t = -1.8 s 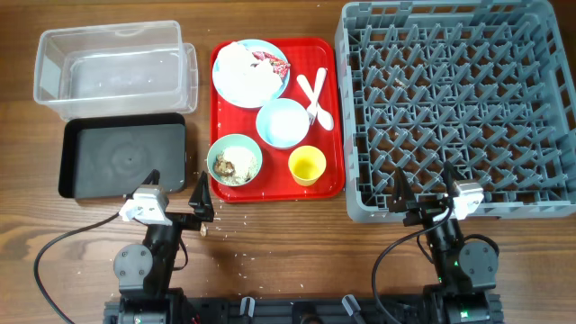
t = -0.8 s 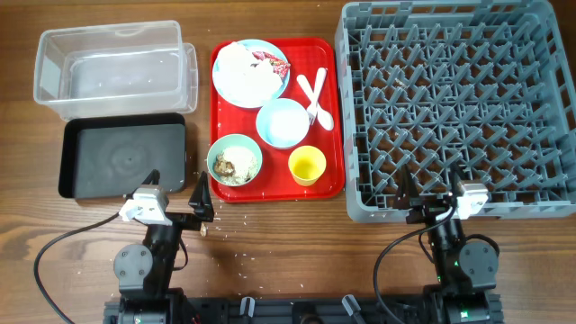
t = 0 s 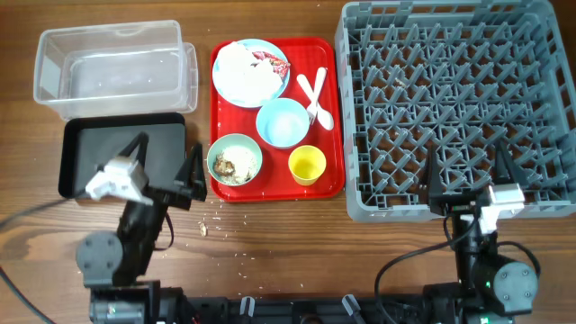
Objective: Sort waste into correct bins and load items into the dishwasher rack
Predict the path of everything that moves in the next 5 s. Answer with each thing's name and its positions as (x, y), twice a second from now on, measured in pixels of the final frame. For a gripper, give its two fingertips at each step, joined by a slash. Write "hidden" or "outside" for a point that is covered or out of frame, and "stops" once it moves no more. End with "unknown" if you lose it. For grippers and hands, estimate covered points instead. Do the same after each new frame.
crumpled white napkin: (248, 74) (248, 74) (248, 74) (249, 75) (250, 76) (214, 65) (173, 51) (138, 81) (137, 86) stops
robot's left gripper: (146, 130)/(198, 141) (175, 58)/(221, 57) (211, 36)/(255, 29) (220, 50)/(260, 39) (236, 76)/(274, 71) (250, 77)/(250, 77) (189, 16)/(189, 16) (123, 52)/(162, 32) (229, 41)/(265, 25) (251, 73)/(282, 58) (263, 73)/(263, 73)
robot's right gripper: (432, 145)/(496, 138) (418, 102)/(480, 88) (401, 95)/(455, 82) (393, 105)/(443, 99) stops

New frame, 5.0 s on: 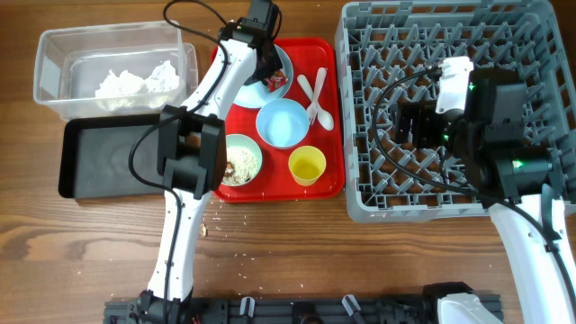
red wrapper: (267, 72) (232, 61) (156, 62) (155, 76) stops
green bowl: (235, 159) (235, 159) (235, 159) (235, 159) (236, 159) (238, 158) (240, 155) (241, 150) (243, 139) (202, 133) (142, 130)
light blue bowl: (283, 123) (283, 123) (283, 123) (283, 123) (284, 130) (289, 138) (292, 137) (293, 136) (297, 135) stops
rice and food scraps: (235, 166) (235, 166) (235, 166) (235, 166) (236, 165) (239, 163) (241, 159) (242, 155) (244, 143) (202, 138) (140, 141)
robot's left gripper: (263, 73)/(263, 73) (227, 59)/(227, 59) (127, 74)/(153, 55) (199, 107)/(229, 99) (257, 154)/(274, 153) (263, 147)/(277, 147) (254, 153)/(272, 154) (266, 166)/(271, 167) (267, 160)/(268, 160) (230, 125)/(230, 125) (147, 118)/(147, 118)

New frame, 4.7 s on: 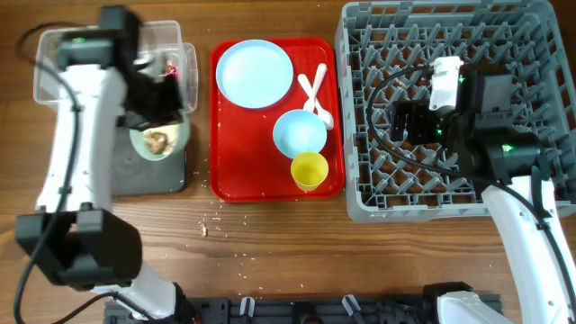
green bowl: (159, 134) (131, 127) (122, 101) (173, 109) (225, 126) (249, 149) stops
yellow cup: (310, 171) (310, 171) (310, 171) (310, 171) (310, 171) (310, 171) (311, 172) (319, 125) (310, 83) (319, 88) (366, 108)
rice and food scraps: (159, 140) (128, 141) (130, 157) stops
robot's left gripper: (183, 119)/(183, 119) (126, 116)/(126, 116) (110, 97)/(110, 97) (107, 94)/(107, 94) (241, 121)/(241, 121) (269, 151)/(287, 151) (291, 163)/(309, 169) (309, 136)/(309, 136) (293, 88)/(293, 88) (298, 89)/(298, 89) (272, 100)/(288, 96)
robot's right gripper: (389, 110)/(436, 104) (388, 110)/(436, 104) (388, 109)/(435, 104) (388, 109)/(435, 103) (384, 107)/(430, 103) (382, 108)/(428, 105) (382, 108)/(428, 105) (357, 108)/(394, 101) (332, 92)/(347, 71) (317, 93)/(320, 80) (373, 93)/(389, 96)

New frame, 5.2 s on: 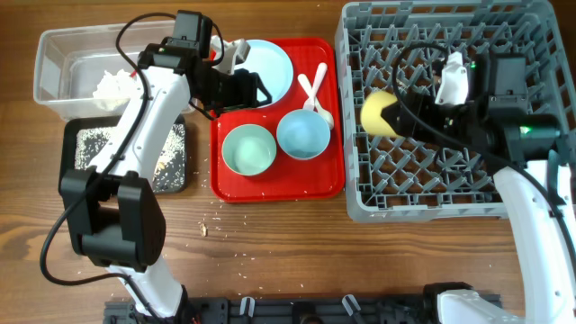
light blue bowl: (303, 134) (303, 134) (303, 134) (303, 134) (303, 134) (314, 96) (328, 50) hidden (389, 29) (372, 51) (366, 60)
yellow cup: (382, 114) (391, 163) (384, 170) stops
white plastic fork: (314, 90) (314, 90) (314, 90) hidden hidden hidden (301, 70) (301, 70) (301, 70) (301, 70) hidden
robot's left gripper: (249, 103)/(271, 100) (232, 105)/(257, 103) (232, 105)/(257, 103) (227, 102)/(252, 99) (135, 95)/(174, 72) (123, 97)/(162, 73) stops
robot's right gripper: (387, 113)/(409, 119) (385, 154)/(411, 158) (370, 154)/(407, 157) (334, 85)/(369, 85) (305, 110)/(330, 101) (318, 117)/(318, 117) (402, 7)/(402, 7) outside (410, 13)/(410, 13) (357, 37)/(377, 20) (272, 85)/(311, 63)

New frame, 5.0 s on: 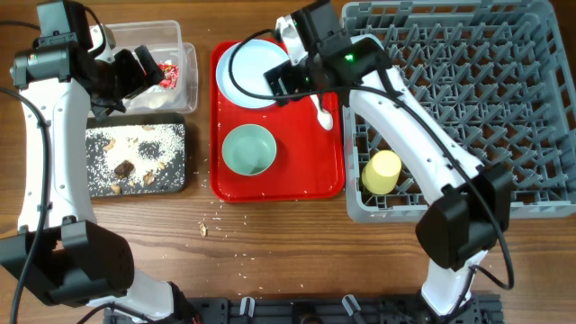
green bowl: (249, 149) (277, 122) (347, 54) (417, 56) hidden (406, 87) (401, 87) (378, 119) hidden (371, 127) (371, 127)
light blue plate: (255, 74) (255, 74) (255, 74) (255, 74) (255, 74) (255, 74) (255, 74) (255, 74) (255, 74) (255, 74) (259, 59)
robot's right gripper: (267, 91)/(305, 71) (276, 164)/(281, 164) (392, 56)/(393, 56) (435, 85)/(436, 85) (429, 96)/(429, 96) (432, 86)/(432, 86) (413, 79)/(413, 79) (361, 119)/(387, 95) (266, 65)/(299, 51) (262, 100)/(282, 105) (276, 106)/(277, 106)

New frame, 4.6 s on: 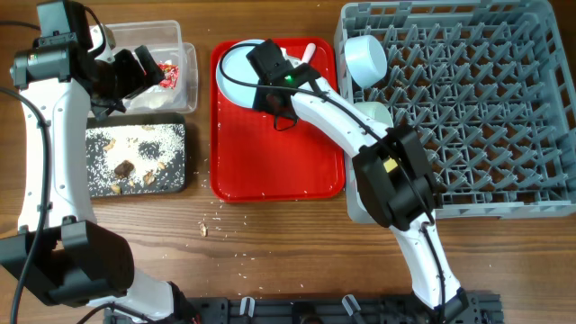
light blue plate: (255, 74) (260, 57) (264, 40) (354, 38) (434, 49) (421, 66) (421, 59) stops
robot's right gripper: (263, 101)/(283, 106) (276, 107)/(276, 107) (306, 37)/(307, 37) (481, 15)/(482, 15) (477, 26)/(478, 26) (430, 43)/(475, 23) (322, 35)/(358, 28) (298, 103)/(331, 95) (303, 128)/(333, 118) (302, 128)/(328, 119) (309, 124)/(319, 120)

